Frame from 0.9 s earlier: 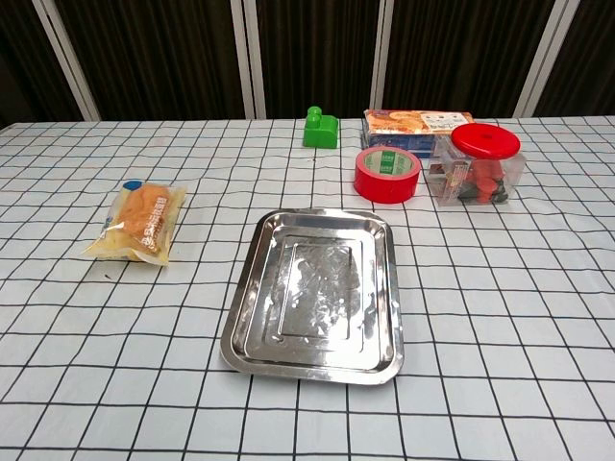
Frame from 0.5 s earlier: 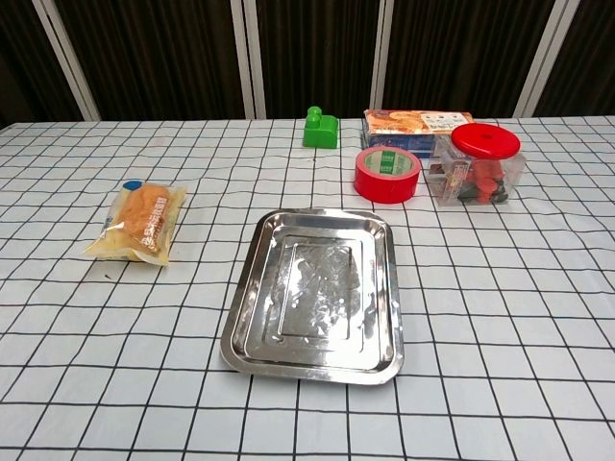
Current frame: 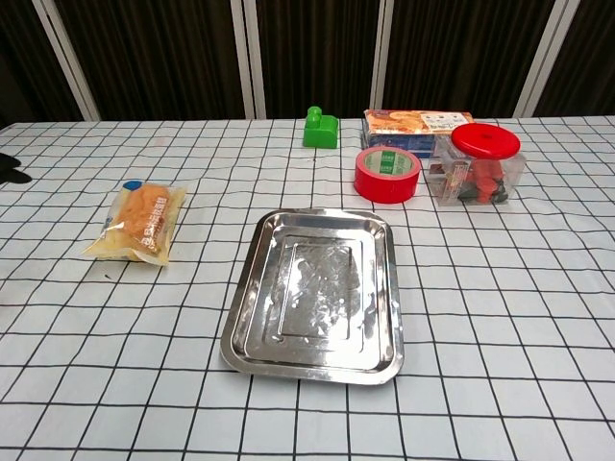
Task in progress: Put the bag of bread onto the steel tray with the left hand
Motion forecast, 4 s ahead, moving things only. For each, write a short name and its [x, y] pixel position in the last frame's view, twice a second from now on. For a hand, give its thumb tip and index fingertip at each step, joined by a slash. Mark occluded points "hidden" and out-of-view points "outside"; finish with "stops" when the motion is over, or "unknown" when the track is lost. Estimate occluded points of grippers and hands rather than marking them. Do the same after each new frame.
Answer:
bag of bread: [140, 222] [140, 222] [135, 222] [121, 220] [145, 188] [290, 232] [333, 251] [339, 256] [339, 256]
left robot hand: [0, 264]/[32, 179] [70, 243]/[141, 160] [98, 261]/[168, 189] [103, 246]/[136, 201] [130, 213]/[160, 166] [269, 250]/[308, 203] [308, 268]/[376, 189] [157, 269]/[214, 176] [0, 264]/[33, 174]

